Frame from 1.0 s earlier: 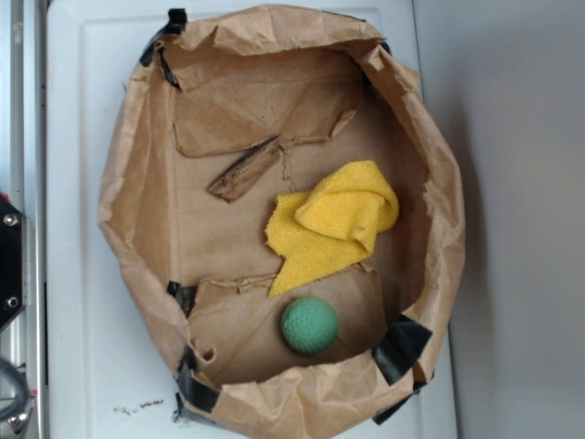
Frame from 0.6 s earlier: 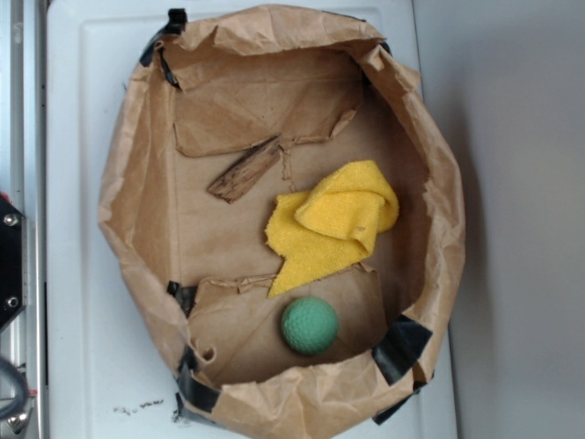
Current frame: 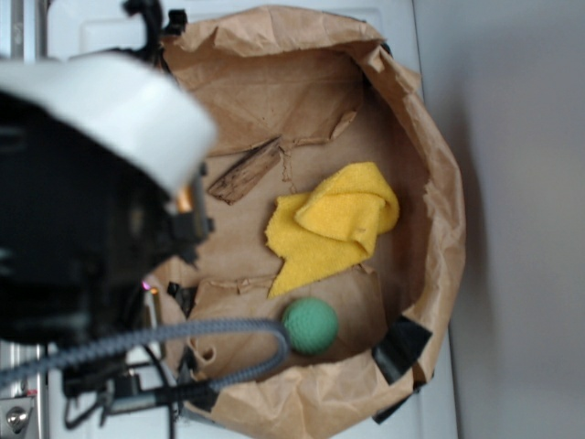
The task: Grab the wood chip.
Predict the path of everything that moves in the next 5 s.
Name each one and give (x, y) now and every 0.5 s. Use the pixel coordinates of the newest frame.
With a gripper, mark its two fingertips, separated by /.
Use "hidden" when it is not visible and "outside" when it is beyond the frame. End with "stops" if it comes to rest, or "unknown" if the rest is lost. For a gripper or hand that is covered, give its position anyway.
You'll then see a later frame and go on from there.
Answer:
black robot gripper: (154, 169)/(155, 288) (161, 164)/(163, 281) (199, 150)/(202, 253) (237, 136)/(241, 225) (248, 138)/(250, 219) (252, 145)/(251, 216) (260, 156)/(256, 207) (266, 172)/(259, 205) (246, 188)/(240, 213) (206, 165)/(205, 191) (189, 140)/(191, 167)

